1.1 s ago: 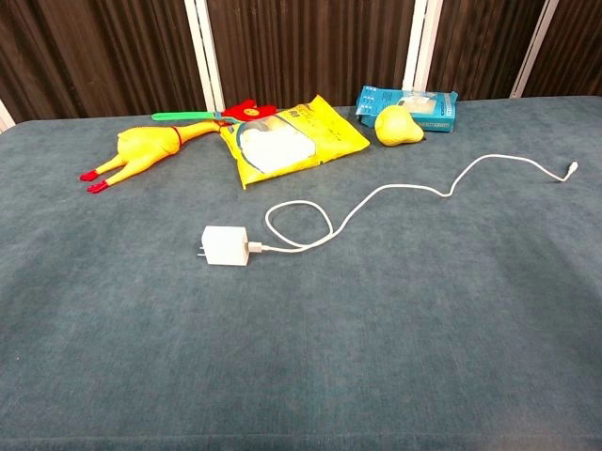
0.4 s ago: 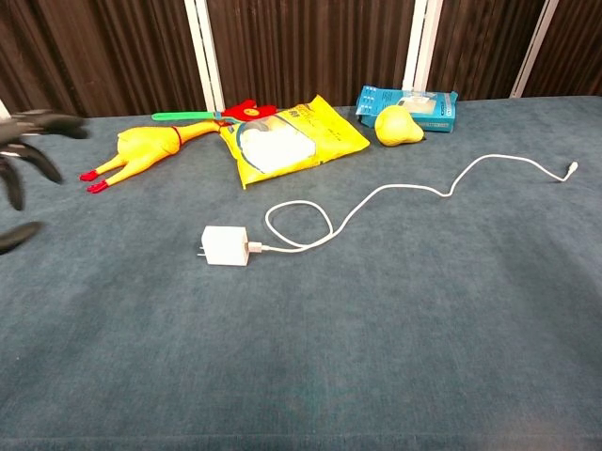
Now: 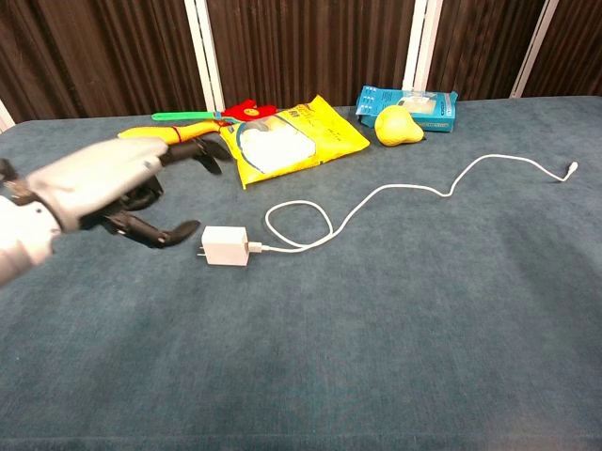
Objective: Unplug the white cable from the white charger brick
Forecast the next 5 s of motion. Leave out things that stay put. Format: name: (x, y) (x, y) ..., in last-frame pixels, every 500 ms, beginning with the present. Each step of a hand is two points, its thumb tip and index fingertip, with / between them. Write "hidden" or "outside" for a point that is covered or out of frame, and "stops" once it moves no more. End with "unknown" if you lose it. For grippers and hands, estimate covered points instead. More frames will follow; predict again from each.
white charger brick: (225, 245) (225, 245) (223, 247) (230, 232) (207, 223) (194, 221) (208, 211) (203, 206) (199, 206) (198, 205) (193, 200)
left robot hand: (198, 224)/(221, 173) (215, 253)/(232, 205) (216, 260)/(227, 227) (224, 248)/(231, 214) (199, 240)/(207, 200) (187, 239)/(196, 199) (203, 229)/(209, 188) (197, 223)/(204, 182) (194, 223)/(201, 182) (192, 223)/(200, 181) (186, 218)/(195, 176)
right robot hand: outside outside outside outside (514, 251)/(469, 141) (348, 219)/(330, 164) (270, 210)/(266, 183) (243, 209)/(244, 192) (232, 207)/(234, 192) (223, 203)/(228, 192) (241, 195)/(246, 185)

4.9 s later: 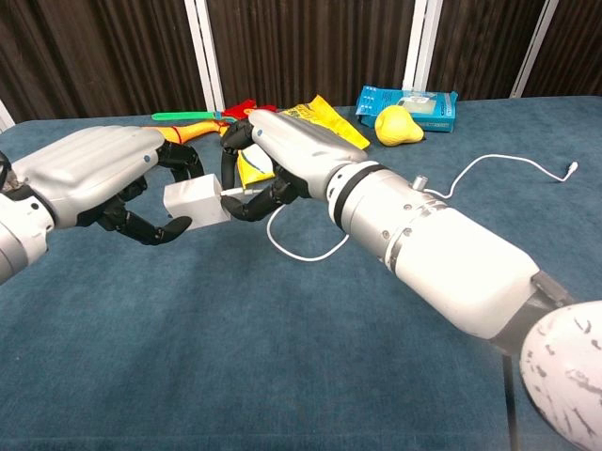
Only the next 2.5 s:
white charger brick: (197, 202) (184, 195) (163, 228) (158, 255) (151, 260) (151, 260)
white cable: (378, 195) (391, 190) (425, 183) (439, 189) (432, 186) (432, 186)
left robot hand: (190, 220)/(198, 178) (177, 212)/(186, 172) (156, 243)/(165, 209) (149, 267)/(160, 236) (121, 242)/(155, 166) outside
right robot hand: (222, 199)/(228, 189) (292, 182)/(297, 176) (427, 213)/(430, 205) (463, 234)/(458, 225) (547, 240)/(500, 148) outside

